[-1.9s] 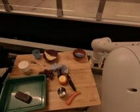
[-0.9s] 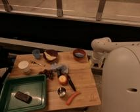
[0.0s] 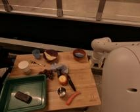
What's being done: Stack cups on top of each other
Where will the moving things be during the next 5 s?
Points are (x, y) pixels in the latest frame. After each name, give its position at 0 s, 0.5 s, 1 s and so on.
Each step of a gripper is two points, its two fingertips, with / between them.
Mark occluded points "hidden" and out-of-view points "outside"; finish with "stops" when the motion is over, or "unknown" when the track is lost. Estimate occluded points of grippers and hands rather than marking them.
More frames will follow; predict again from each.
robot's right gripper: (90, 68)/(101, 67) (87, 66)/(98, 64) (73, 62)/(83, 58) (62, 59)/(71, 54) (62, 59)/(72, 54) (57, 57)/(66, 52) (45, 52)/(54, 46) (44, 51)/(53, 46) (39, 54)/(48, 49) (35, 55)/(43, 49) (35, 55)/(43, 49)

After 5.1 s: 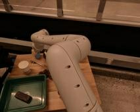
blue plastic cup: (37, 54) (37, 54) (37, 54) (37, 54) (37, 54) (36, 55) (36, 55) (35, 51) (32, 49) (23, 56) (18, 60)
robot's right gripper: (35, 55)/(43, 49) (31, 54)/(39, 48) (29, 54)/(36, 49) (31, 56)/(37, 50) (31, 57)/(37, 52) (32, 58)/(36, 54) (34, 55)/(35, 55) (34, 52)/(34, 51) (32, 50)/(32, 49) (22, 58)/(23, 57) (16, 63)/(18, 60)

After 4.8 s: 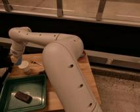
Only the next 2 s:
blue plastic cup: (17, 60) (19, 61) (21, 63) (22, 64) (24, 66)
robot's right gripper: (17, 61)/(18, 60) (17, 65)/(21, 59) (17, 67)/(23, 59) (19, 66)/(25, 58) (21, 60)/(27, 52)

